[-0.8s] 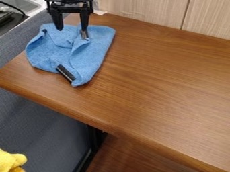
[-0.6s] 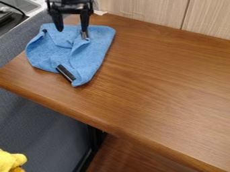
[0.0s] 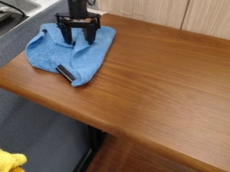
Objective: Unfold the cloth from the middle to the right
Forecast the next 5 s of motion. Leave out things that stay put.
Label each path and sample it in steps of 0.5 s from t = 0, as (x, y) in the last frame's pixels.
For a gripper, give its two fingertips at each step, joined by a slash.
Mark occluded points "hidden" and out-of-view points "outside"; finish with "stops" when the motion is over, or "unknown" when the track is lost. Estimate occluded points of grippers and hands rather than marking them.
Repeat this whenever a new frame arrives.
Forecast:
blue cloth with black tape: (71, 51) (72, 52) (74, 52) (77, 52) (79, 52) (85, 56) (91, 59) (97, 62) (100, 65) (104, 67) (107, 67)
black robot gripper: (69, 44)/(90, 45) (72, 43)/(93, 45) (75, 41)/(91, 42) (77, 39)/(89, 40) (80, 37)/(87, 37) (103, 40)/(110, 41) (125, 44)/(134, 46) (148, 47)/(158, 50) (157, 61)/(167, 65) (154, 68)/(172, 75) (151, 65)/(177, 77)

